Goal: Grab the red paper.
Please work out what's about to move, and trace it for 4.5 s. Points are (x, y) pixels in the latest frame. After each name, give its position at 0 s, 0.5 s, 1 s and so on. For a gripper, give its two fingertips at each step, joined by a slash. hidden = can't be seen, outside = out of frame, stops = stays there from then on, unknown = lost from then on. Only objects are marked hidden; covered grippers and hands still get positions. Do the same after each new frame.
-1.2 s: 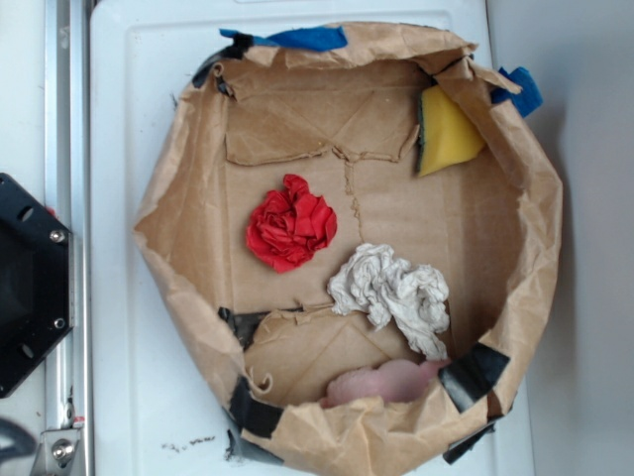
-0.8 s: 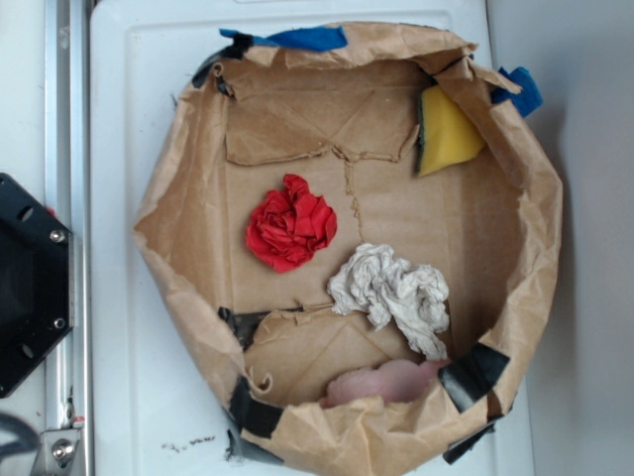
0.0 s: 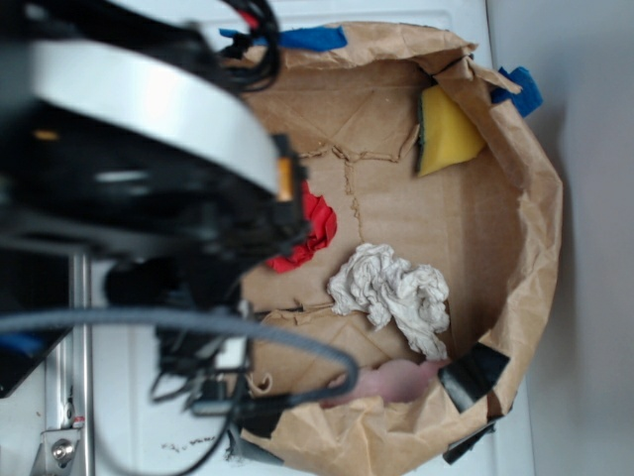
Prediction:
black robot gripper: (203, 129)/(188, 243) (236, 137)/(223, 243) (243, 139)/(230, 243) (247, 141)/(235, 244) (269, 150)/(258, 250) (287, 152)/(280, 251) (302, 149)/(302, 248) (295, 179)/(298, 269) (295, 191)/(299, 260) (295, 208)/(299, 244)

